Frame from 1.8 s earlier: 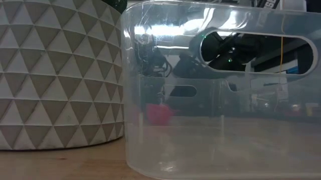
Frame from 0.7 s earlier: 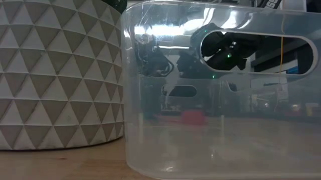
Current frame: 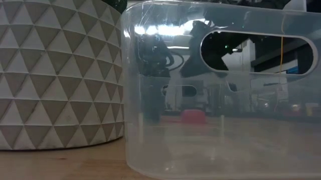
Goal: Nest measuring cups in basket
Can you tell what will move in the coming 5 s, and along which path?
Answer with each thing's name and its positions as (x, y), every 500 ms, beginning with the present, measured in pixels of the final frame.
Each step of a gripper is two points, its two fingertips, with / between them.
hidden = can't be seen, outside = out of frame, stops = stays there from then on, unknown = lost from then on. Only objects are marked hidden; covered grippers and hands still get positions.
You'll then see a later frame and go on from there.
pink measuring cup: (188, 117) (188, 117) (188, 117) (188, 117) (188, 117) (188, 117) (188, 117) (188, 117) (188, 116) (198, 103) (209, 84)
robot's left gripper: (159, 116)/(164, 109) (169, 102)/(170, 92) (169, 103)/(170, 101) (167, 105)/(168, 103) (167, 105)/(168, 104) (164, 113)/(165, 113) (160, 119)/(159, 121) (160, 120)/(159, 122) (160, 120)/(160, 121) (173, 108)/(175, 107) (189, 85)/(191, 80)
robot's right gripper: (181, 76)/(180, 73) (185, 75)/(183, 72) (193, 83)/(191, 79) (194, 85)/(192, 81) (194, 85)/(192, 81) (193, 85)/(191, 81) (194, 85)/(191, 82) (194, 85)/(191, 82) (195, 87)/(193, 83) (206, 85)/(203, 82) (237, 75)/(232, 73)

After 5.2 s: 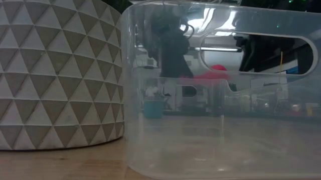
pink measuring cup: (212, 76) (207, 75) (205, 75) (202, 69) (203, 57) (203, 56) (203, 56) (203, 55) (203, 51) (204, 48) (205, 46)
robot's left gripper: (190, 80)/(192, 74) (187, 78)/(190, 70) (186, 76)/(189, 68) (185, 69)/(188, 59) (188, 55)/(189, 45) (188, 54)/(189, 44) (187, 53)/(189, 43) (187, 53)/(189, 43) (189, 47)/(190, 37) (190, 45)/(191, 35) (191, 44)/(192, 34)
robot's right gripper: (244, 71)/(241, 71) (241, 64)/(237, 65) (225, 53)/(222, 52) (220, 47)/(216, 46) (216, 46)/(215, 44) (215, 45)/(213, 42) (215, 45)/(214, 42) (215, 44)/(213, 41) (215, 44)/(213, 41) (213, 42)/(212, 39) (207, 48)/(207, 44)

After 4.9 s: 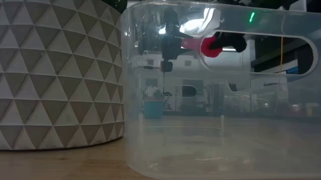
pink measuring cup: (205, 46) (205, 46) (205, 46) (204, 45) (203, 44) (204, 44) (204, 43) (203, 40) (203, 37) stops
robot's left gripper: (191, 44)/(192, 34) (191, 44)/(192, 34) (191, 44)/(192, 34) (191, 44)/(192, 34) (192, 43)/(193, 32) (193, 42)/(193, 32) (185, 46)/(184, 38) (180, 52)/(180, 46) (195, 38)/(197, 34) (194, 27)/(196, 23) (194, 22)/(196, 19)
robot's right gripper: (208, 48)/(208, 44) (207, 47)/(207, 43) (207, 47)/(207, 43) (205, 43)/(205, 40) (205, 42)/(205, 41) (205, 42)/(205, 42) (208, 44)/(208, 44) stops

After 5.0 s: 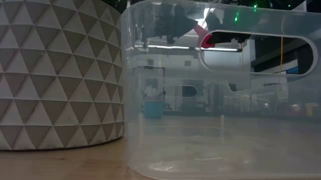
pink measuring cup: (204, 37) (203, 38) (201, 40) (198, 42) (190, 46) (166, 60) (157, 81) (155, 89) (154, 91) stops
robot's left gripper: (194, 22)/(196, 19) (195, 21)/(195, 21) (195, 21)/(195, 21) (194, 25)/(194, 25) (185, 27)/(185, 26) (167, 46)/(167, 46) (160, 69)/(160, 69) (158, 77)/(158, 77) (155, 83)/(155, 83) (155, 85)/(155, 83) (154, 87)/(156, 82)
robot's right gripper: (208, 42)/(208, 43) (207, 42)/(209, 43) (204, 41)/(210, 43) (214, 34)/(219, 37) (231, 38)/(236, 40) (228, 47)/(232, 49) stops

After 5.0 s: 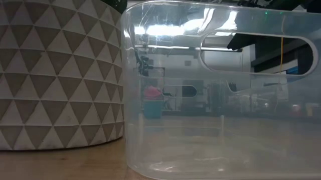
robot's left gripper: (154, 87)/(156, 82) (150, 88)/(151, 82) (146, 89)/(148, 84) (150, 79)/(151, 74) (157, 51)/(158, 46) (116, 78)/(120, 76) (118, 94)/(122, 94) (129, 101)/(133, 101) (136, 99)/(140, 98) (134, 99)/(138, 98) (136, 107)/(140, 106)
robot's right gripper: (228, 48)/(232, 49) (228, 48)/(232, 49) (228, 48)/(232, 49) (228, 48)/(232, 49) (227, 47)/(231, 48) (202, 54)/(207, 55) (182, 70)/(187, 71) (175, 80)/(180, 82) (174, 91)/(179, 93) (174, 96)/(179, 98) (172, 93)/(177, 95)

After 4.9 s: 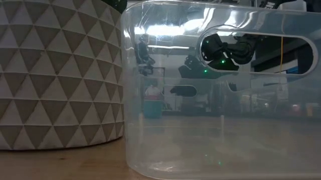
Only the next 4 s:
robot's left gripper: (134, 106)/(138, 105) (140, 107)/(144, 106) (142, 106)/(146, 105) (128, 94)/(131, 94) (118, 82)/(120, 82) (112, 82)/(116, 83) (109, 82)/(111, 84) (111, 84)/(110, 84) (105, 95)/(104, 96)
robot's right gripper: (172, 92)/(177, 94) (163, 98)/(169, 100) (160, 99)/(165, 100) (167, 88)/(172, 90) (180, 77)/(184, 78) (181, 73)/(185, 75) stops

